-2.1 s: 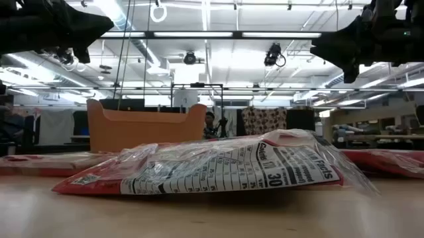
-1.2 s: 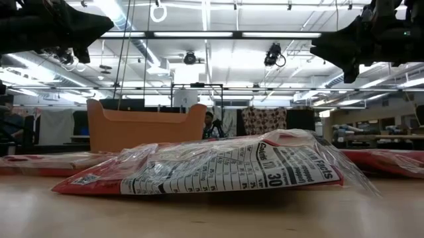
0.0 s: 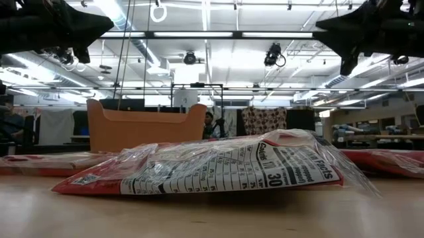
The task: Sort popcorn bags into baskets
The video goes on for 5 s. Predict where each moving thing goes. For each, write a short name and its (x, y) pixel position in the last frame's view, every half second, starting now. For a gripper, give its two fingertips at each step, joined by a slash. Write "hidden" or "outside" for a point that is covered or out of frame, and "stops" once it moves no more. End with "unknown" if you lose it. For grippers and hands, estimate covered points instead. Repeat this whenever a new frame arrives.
robot's left gripper: (114, 25)/(112, 22) (109, 11)/(108, 8) outside outside outside outside outside stops
robot's right gripper: (316, 24)/(312, 33) (300, 12)/(296, 20) (272, 33)/(271, 39) (276, 76)/(276, 80) (301, 106)/(302, 107) (361, 113)/(361, 109) outside outside outside outside outside

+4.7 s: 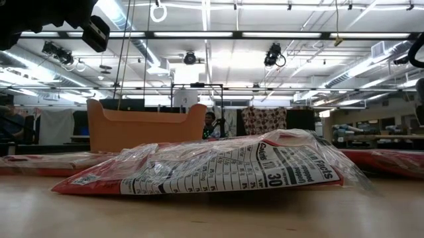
red popcorn bag: hidden hidden (392, 111) (290, 82) (192, 67) (161, 63) (159, 90) (158, 120) hidden hidden hidden
robot's left gripper: outside outside outside outside outside outside outside (121, 17)/(120, 13) (123, 21)/(121, 17) (126, 34)/(126, 32) (125, 31)/(126, 30)
robot's right gripper: outside outside outside (301, 78)/(301, 77) (209, 64)/(210, 63) (166, 55)/(166, 54) (169, 97)/(169, 96) (172, 110)/(173, 105) (175, 95)/(178, 88) (190, 67)/(194, 63) (229, 91)/(233, 90)

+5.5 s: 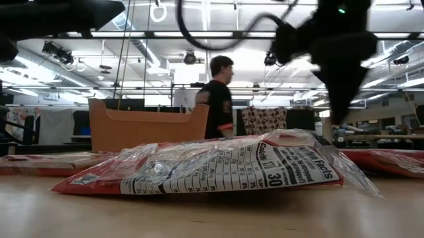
red popcorn bag: hidden hidden hidden hidden hidden hidden hidden hidden (382, 107) (351, 96) (309, 88)
robot's left gripper: (124, 6)/(125, 4) (128, 10)/(128, 8) (137, 27)/(136, 25) (138, 29)/(137, 27) (138, 28)/(137, 26) (138, 28)/(137, 26) (138, 26)/(137, 24) (146, 22)/(144, 20) (184, 40)/(179, 36) (236, 62)/(231, 58) (277, 70)/(279, 71)
robot's right gripper: (336, 127)/(336, 123) (422, 145)/outside outside outside outside outside outside outside (397, 63)/(397, 63) (354, 50)/(354, 50) (308, 41)/(308, 41)

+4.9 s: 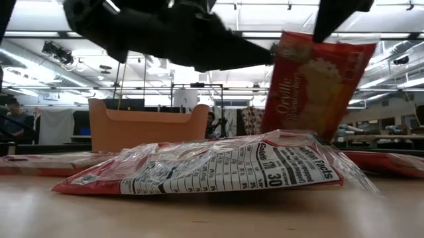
red popcorn bag: (315, 91) (296, 83) (273, 78) (231, 71) (197, 75) (171, 83) (161, 92) hidden hidden hidden hidden
robot's left gripper: (273, 60)/(274, 58) (275, 93)/(275, 96) (256, 99)/(256, 99) (221, 56)/(221, 55) (189, 75)/(189, 74) (164, 80)/(164, 79) (155, 89)/(155, 89) (147, 109)/(147, 110) (175, 90)/(172, 90) (169, 85)/(164, 82) (167, 100)/(154, 105)
robot's right gripper: (315, 44)/(315, 44) (298, 33)/(298, 33) (318, 29)/(322, 35) (345, 45)/(345, 50) (312, 62)/(315, 68) (301, 72)/(305, 77) (295, 72)/(297, 80) (291, 67)/(291, 71) (269, 74)/(270, 76) stops

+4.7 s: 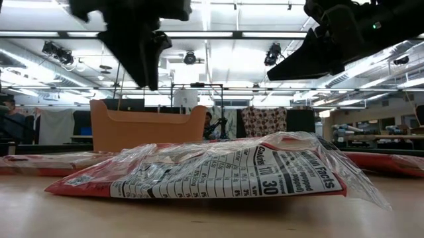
red popcorn bag with nutrition label: (212, 169) (212, 169) (212, 169) (212, 169) (213, 171) (215, 174) (217, 177) (221, 182) (224, 186) stops
red popcorn bag: hidden hidden hidden hidden hidden hidden hidden hidden (285, 118) (233, 66) (170, 101)
robot's left gripper: (155, 91)/(146, 90) (164, 113)/(146, 123) (212, 99)/(201, 113) (247, 115)/(238, 131) (269, 132)/(260, 146) (271, 139)/(261, 153) (274, 141)/(264, 154) (274, 154)/(272, 157) (254, 103)/(254, 104) (213, 43)/(213, 43) (154, 87)/(154, 87)
robot's right gripper: (267, 76)/(268, 78) (267, 74)/(268, 76) (266, 73)/(268, 76) (279, 75)/(279, 78) (308, 68)/(308, 71) (307, 66)/(306, 70) (305, 61)/(304, 65) (304, 57)/(303, 61) (305, 55)/(305, 59) stops

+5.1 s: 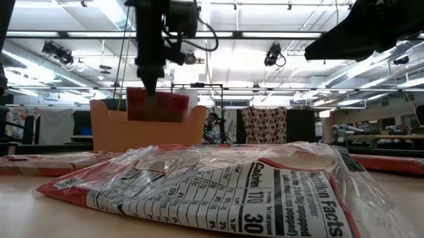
red popcorn bag: (58, 165) (58, 165) (58, 165) (58, 165) (58, 165) (74, 161) (74, 161) (73, 159) stops
robot's left gripper: (153, 95)/(153, 96) (170, 92)/(169, 94) (174, 91)/(171, 91) (101, 131)/(100, 132) (95, 160)/(94, 163) (117, 142)/(105, 147) (118, 133)/(114, 137) (92, 157)/(83, 171) (88, 154)/(82, 161) (108, 138)/(98, 150) (107, 140)/(100, 147)
robot's right gripper: (305, 53)/(304, 57) (306, 53)/(305, 58) (298, 60)/(298, 64) (294, 59)/(294, 63) (293, 57)/(293, 62) (293, 57)/(293, 62) (293, 58)/(293, 62) (292, 56)/(292, 60) stops

